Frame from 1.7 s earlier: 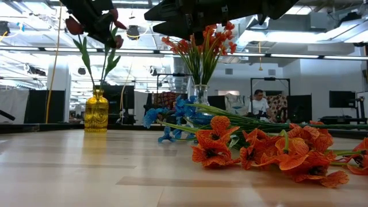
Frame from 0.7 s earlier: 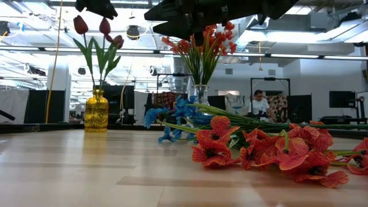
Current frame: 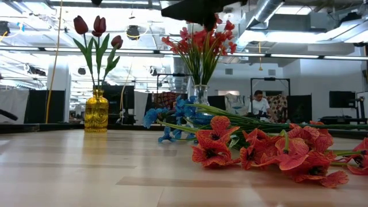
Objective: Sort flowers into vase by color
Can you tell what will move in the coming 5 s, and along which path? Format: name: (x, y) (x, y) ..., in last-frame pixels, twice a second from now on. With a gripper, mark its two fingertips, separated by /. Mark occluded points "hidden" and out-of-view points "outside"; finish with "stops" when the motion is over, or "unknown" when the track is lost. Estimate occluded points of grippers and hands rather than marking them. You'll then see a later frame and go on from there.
blue flower bunch: (213, 120) (213, 120) (213, 120) (213, 120) (213, 120) (213, 120) (213, 120) (201, 111) (187, 100) (181, 68) (190, 26)
robot's left gripper: outside outside outside (155, 12)/(150, 2) (156, 11)/(151, 2) (157, 9)/outside (157, 9)/outside (157, 9)/outside (157, 10)/outside (159, 5)/outside outside
robot's right gripper: outside/(162, 15) (194, 27)/(199, 50) (248, 79)/(257, 93) (265, 91)/(273, 103) (271, 120)/(279, 129) (268, 138)/(275, 144) (269, 136)/(273, 140) (262, 136)/(267, 140) (253, 120)/(255, 122) (233, 88)/(234, 90) (205, 21)/(207, 23)

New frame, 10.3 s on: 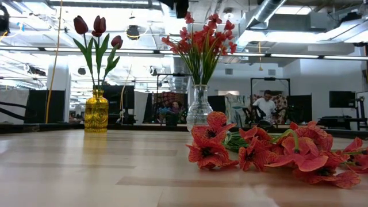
robot's right gripper: outside outside/(125, 9) stops

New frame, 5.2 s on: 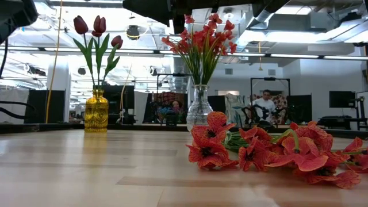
robot's right gripper: outside/(125, 6) outside/(125, 6) outside/(125, 6) outside/(106, 15) outside/(32, 16) outside outside outside outside outside outside

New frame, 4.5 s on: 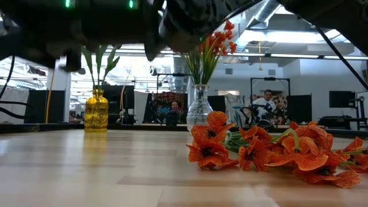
orange poppy bunch: (277, 151) (277, 151) (277, 151) (277, 151) (277, 151) (277, 151) (277, 151) (277, 151) (254, 146) (225, 140) (197, 135)
robot's right gripper: outside outside outside outside outside/(16, 57) (62, 11)/(93, 37) (220, 81)/(188, 77) (263, 118)/(217, 115) (262, 144)/(220, 139) (257, 149)/(224, 144) (241, 147)/(237, 146)

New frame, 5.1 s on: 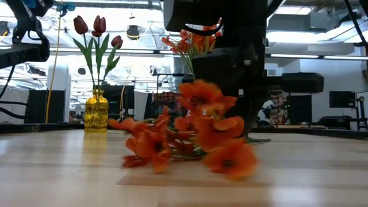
orange poppy bunch: (191, 133) (182, 90) (172, 46) (170, 18) (177, 14) (177, 9) (172, 8) (179, 6) (186, 5) (188, 7) (191, 10)
robot's left gripper: outside outside outside (72, 2)/outside outside outside outside (108, 11)/(108, 11) (107, 14)/(107, 14) stops
robot's right gripper: (239, 144)/(237, 143) (215, 78)/(213, 78) (191, 40)/(190, 40) (182, 38)/(181, 38) (182, 21)/(181, 21) (183, 16)/(182, 17) (169, 8)/(168, 9) (179, 9)/(179, 10) (185, 3)/(185, 4) (187, 6)/(188, 6) (194, 8)/(195, 8)

